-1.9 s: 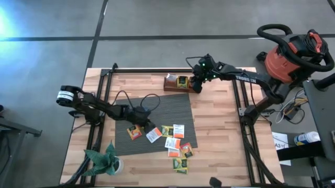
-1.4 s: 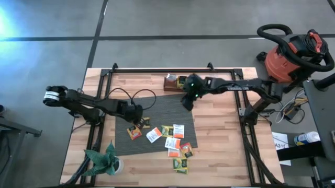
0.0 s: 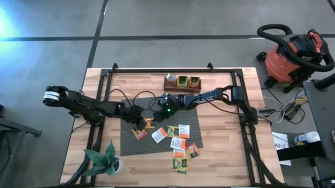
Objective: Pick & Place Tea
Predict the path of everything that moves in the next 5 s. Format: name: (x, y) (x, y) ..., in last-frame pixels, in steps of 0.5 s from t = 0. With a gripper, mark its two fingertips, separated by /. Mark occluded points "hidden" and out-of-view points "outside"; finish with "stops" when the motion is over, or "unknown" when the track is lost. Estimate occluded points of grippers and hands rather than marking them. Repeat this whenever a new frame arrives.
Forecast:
orange tea packet: (149, 123) (150, 123) (154, 123) (155, 123) (157, 124) (159, 124) (158, 124) (158, 124) (160, 122) hidden hidden
orange tea packet: (139, 133) (140, 133) (144, 133) (144, 133) stops
white and orange tea packet: (160, 135) (161, 135) (164, 135) (164, 135) (166, 136) stops
dark grey placemat: (161, 125) (162, 125) (166, 125) (166, 125) (167, 126) stops
green and yellow tea packet: (173, 132) (174, 132) (178, 132) (178, 132) (179, 132) stops
white and orange tea packet: (184, 131) (185, 132) (189, 132) (189, 132) (190, 132) stops
white and orange tea packet: (178, 143) (179, 144) (183, 144) (183, 144) (184, 144) stops
white and orange tea packet: (179, 150) (180, 150) (184, 151) (184, 151) (185, 151) stops
orange tea packet: (193, 150) (194, 150) (197, 151) (197, 151) (199, 152) stops
robot's left gripper: (145, 121)/(146, 122) (143, 121)/(144, 122) (145, 122)/(146, 124) (150, 117)/(151, 119) (153, 122)/(154, 123) (152, 123)/(153, 124) (152, 123)/(153, 124) (153, 123)/(155, 124) (153, 119)/(154, 120) (153, 114)/(154, 115) (153, 115)/(154, 116)
robot's right gripper: (154, 120)/(156, 119) (155, 121)/(157, 120) (158, 120)/(161, 119) (157, 120)/(160, 118) (157, 118)/(159, 117) (163, 121)/(166, 119) (161, 124)/(164, 123) (160, 123)/(161, 122) (170, 106)/(170, 106) (193, 76)/(193, 76) (194, 81)/(194, 81)

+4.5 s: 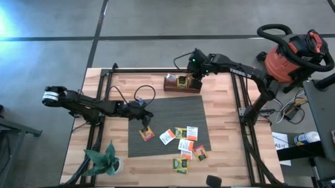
robot's left gripper: (153, 114)/(154, 115) (153, 115)/(154, 116) (152, 114)/(154, 116) (152, 114)/(154, 115) (152, 114)/(153, 115) (151, 120)/(153, 121) (145, 139)/(145, 141) (138, 133)/(139, 135) (144, 125)/(145, 126) (146, 136)/(146, 138) (148, 137)/(149, 138)
robot's right gripper: (193, 76)/(193, 76) (194, 81)/(194, 81) (197, 83)/(197, 83) (194, 83)/(194, 83) (193, 83)/(193, 81) (190, 76)/(190, 73) (184, 98)/(184, 96) (164, 114)/(164, 112) (163, 121)/(164, 119) (159, 128)/(160, 127) (151, 126)/(152, 125)

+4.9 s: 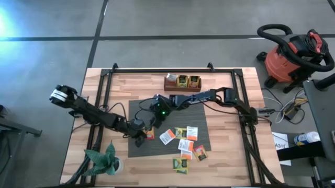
orange tea packet: (200, 153) (204, 152) (204, 151) (204, 151) (204, 151) stops
robot's left gripper: (147, 136)/(147, 137) (149, 138)/(149, 139) (150, 134)/(151, 136) (150, 134)/(151, 136) (150, 134)/(151, 135) (150, 133)/(151, 135) (151, 133)/(152, 134) (146, 119)/(147, 121) (145, 116)/(146, 118) stops
robot's right gripper: (150, 126)/(151, 125) (157, 128)/(159, 126) (154, 131)/(155, 129) (155, 128)/(157, 125) (154, 130)/(155, 127) (153, 129)/(154, 127) (153, 126)/(153, 126) (162, 93)/(162, 93) (194, 81)/(194, 81) (195, 81)/(195, 81) (198, 79)/(198, 79)

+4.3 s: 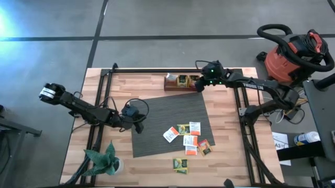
robot's left gripper: (145, 116)/(146, 117) (145, 115)/(146, 117) (144, 112)/(145, 113) (144, 112)/(145, 114) (144, 112)/(145, 114) (144, 112)/(145, 114) (144, 112)/(145, 114) (146, 118)/(147, 120) (152, 126)/(152, 128) (155, 131)/(155, 132) (166, 133)/(167, 134)
robot's right gripper: (196, 80)/(196, 80) (196, 81)/(196, 81) (197, 79)/(197, 79) (198, 85)/(198, 85) (199, 87)/(199, 87) (199, 89)/(199, 89) (200, 89)/(201, 87) (201, 87)/(203, 84) (198, 115)/(200, 112) (205, 136)/(207, 134) (203, 143)/(205, 140)

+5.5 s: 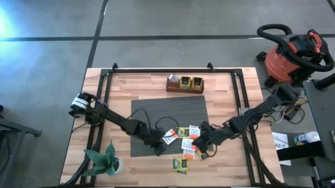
white and orange tea packet: (170, 137) (170, 137) (170, 136) (171, 136) (170, 124) (168, 107) (171, 87) (174, 103) (176, 111) (174, 113) (174, 117)
robot's left gripper: (164, 148)/(165, 150) (161, 143)/(163, 144) (163, 138)/(164, 139) (167, 134)/(168, 135) (168, 134)/(168, 134) (166, 106)/(166, 106) (171, 79)/(171, 79) (170, 105)/(170, 105) (173, 108)/(173, 108) (171, 112)/(171, 112) (171, 114)/(171, 114)
robot's right gripper: (192, 143)/(193, 141) (175, 141)/(176, 139) (174, 139)/(175, 137) (173, 140)/(174, 138) (170, 139)/(171, 137) (186, 114)/(187, 113) (199, 107)/(200, 106) (188, 112)/(188, 110) (180, 118)/(182, 113) (179, 118)/(181, 112) (176, 120)/(178, 115)

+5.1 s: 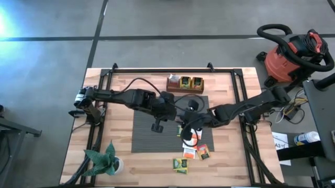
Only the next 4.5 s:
white and orange tea packet: (174, 118) (174, 118) (174, 116) (173, 114) (173, 113) (173, 113) (173, 113) (173, 103) (172, 93) (172, 83)
robot's left gripper: (172, 116)/(172, 116) (172, 116)/(172, 116) (171, 113)/(171, 114) (166, 101)/(167, 104) (169, 108)/(169, 111) (168, 107)/(168, 110) (169, 111)/(169, 114) (171, 110)/(171, 113) (170, 103)/(170, 103) (167, 84)/(167, 84)
robot's right gripper: (176, 121)/(177, 116) (176, 119)/(176, 119) (175, 118)/(176, 118) (176, 115)/(176, 115) (176, 114)/(177, 114) (177, 115)/(177, 115) (177, 115)/(177, 115) (177, 114)/(177, 114) (177, 111)/(178, 109) (190, 102)/(195, 98)

